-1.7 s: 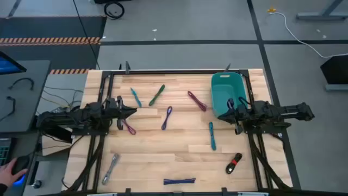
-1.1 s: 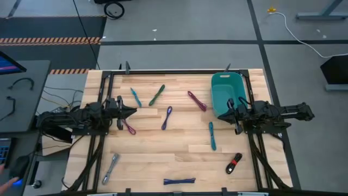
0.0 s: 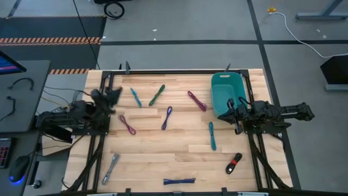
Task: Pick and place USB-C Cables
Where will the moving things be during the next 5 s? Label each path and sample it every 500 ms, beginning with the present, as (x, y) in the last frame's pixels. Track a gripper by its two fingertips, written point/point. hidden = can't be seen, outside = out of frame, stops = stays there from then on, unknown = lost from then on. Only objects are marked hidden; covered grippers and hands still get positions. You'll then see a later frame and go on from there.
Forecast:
dark blue coiled cable: (167, 118) (167, 118) (167, 118) (167, 118) (169, 116) (189, 99) (221, 72) (222, 79) (219, 91) (217, 98) (217, 99)
robot's left gripper: (122, 87)/(122, 88) (136, 89)/(137, 89) (164, 102)/(164, 102) (164, 109)/(168, 112) (170, 114)/(173, 115) (198, 85)/(198, 85) (224, 69)/(224, 69) (225, 83)/(225, 84) (222, 81)/(223, 84) (218, 80)/(219, 84) (211, 80)/(212, 85)

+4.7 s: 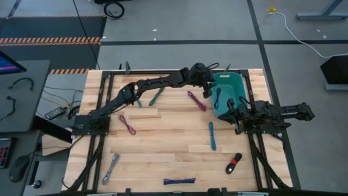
green coiled cable: (157, 95) (157, 95) (157, 95) (157, 95) (161, 96) (164, 96) (164, 96) (165, 95) (181, 95) (201, 95) (211, 94)
robot's left gripper: (215, 82)/(216, 86) (199, 81)/(200, 85) (163, 88)/(165, 90) (149, 97)/(153, 101) (157, 93)/(161, 96) (169, 96)/(173, 99) (163, 94)/(168, 97) (163, 93)/(168, 96) (167, 95)/(168, 96) (197, 96)/(197, 97) (224, 88)/(224, 89)
robot's right gripper: (218, 118)/(218, 117) (218, 117)/(218, 117) (218, 117)/(218, 117) (218, 117)/(218, 117) (218, 117)/(218, 117) (218, 117)/(218, 117) (218, 117)/(218, 117) (223, 106)/(223, 106) (232, 100)/(231, 100) (234, 100)/(234, 100) (239, 83)/(239, 83)

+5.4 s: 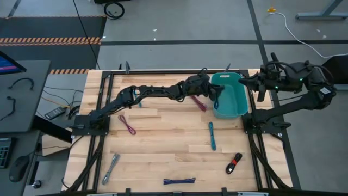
green coiled cable: (217, 94) (225, 102) stops
light blue coiled cable: (136, 97) (136, 97) (136, 97) (136, 97) (136, 97) (136, 97) (138, 97) (179, 86) (217, 76) (223, 85) (221, 98)
robot's left gripper: (220, 86)/(222, 88) (219, 85)/(220, 89) (180, 89)/(183, 93) (164, 94)/(167, 97) (143, 101)/(148, 102) (135, 101)/(143, 98) (137, 99)/(140, 99) (170, 85)/(170, 85) (218, 79)/(219, 80) (223, 88)/(224, 88) (221, 87)/(224, 89)
robot's right gripper: (238, 81)/(238, 81) (238, 81)/(238, 81) (229, 88)/(229, 88) (224, 101)/(224, 101) (223, 99)/(223, 99) (222, 92)/(222, 92) (222, 89)/(222, 89) (237, 73)/(237, 73) (246, 67)/(246, 67) stops

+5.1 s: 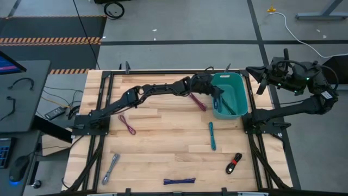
black cable with red strap: (234, 163) (234, 163) (234, 163) (234, 163) (234, 163) (234, 163) (234, 142) (233, 118) (233, 94) (231, 92) (225, 91)
robot's left gripper: (220, 89)/(224, 91) (201, 88)/(204, 92) (191, 106)/(193, 110) (171, 109)/(173, 112) (166, 115)/(167, 119) (167, 121)/(168, 124) (168, 120)/(169, 123) (171, 117)/(172, 120) (172, 109)/(173, 112) (171, 105)/(173, 107) (172, 103)/(174, 105)
robot's right gripper: (245, 69)/(245, 69) (243, 75)/(243, 75) (224, 97)/(224, 96) (215, 125)/(215, 125) (231, 159)/(235, 158) (231, 165)/(241, 163) (230, 161)/(236, 160) (222, 144)/(223, 144) (234, 87)/(235, 87) (227, 88)/(229, 88) (225, 87)/(229, 86)

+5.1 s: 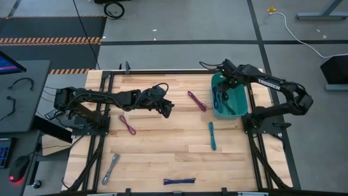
teal coiled cable: (212, 136) (212, 136) (212, 136) (212, 136) (209, 135) (206, 121) (210, 92) (217, 95) (219, 98) stops
robot's left gripper: (172, 103)/(174, 105) (173, 107)/(175, 110) (168, 115)/(169, 119) (168, 116)/(168, 119) (168, 114)/(169, 117) (169, 110)/(170, 114) (172, 107)/(173, 110) (172, 106)/(173, 109) (172, 106)/(173, 109) (172, 106)/(173, 109) (165, 115)/(167, 118)
robot's right gripper: (224, 87)/(229, 85) (205, 99)/(208, 97) (213, 140)/(216, 139) (211, 139)/(216, 138) (212, 142)/(213, 142) (203, 123)/(204, 123) (212, 92)/(213, 92) (229, 97)/(229, 97) (231, 102)/(232, 102) (231, 103)/(235, 103) (211, 92)/(216, 91)

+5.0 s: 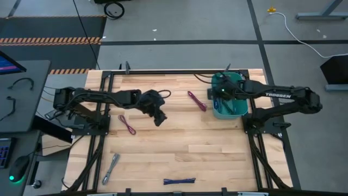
pink coiled cable: (127, 125) (127, 125) (127, 125) (133, 123) (156, 116) (177, 97) (194, 98) (214, 91) (231, 97) stops
robot's left gripper: (165, 115)/(167, 118) (130, 111)/(133, 113) (120, 124)/(125, 122) (124, 123)/(128, 121) (157, 113)/(158, 113) (180, 94)/(180, 95) (197, 94)/(197, 95) (186, 98)/(188, 102) (174, 101)/(177, 105) (175, 105)/(178, 109) (166, 111)/(169, 115)
robot's right gripper: (211, 92)/(216, 91) (186, 108)/(187, 105) (185, 123)/(184, 120) (188, 118)/(187, 115) (195, 111)/(196, 107) (203, 97)/(204, 94) (194, 95)/(194, 89) (210, 88)/(210, 88) (228, 91)/(228, 91) (227, 92)/(229, 92) (219, 91)/(223, 89)

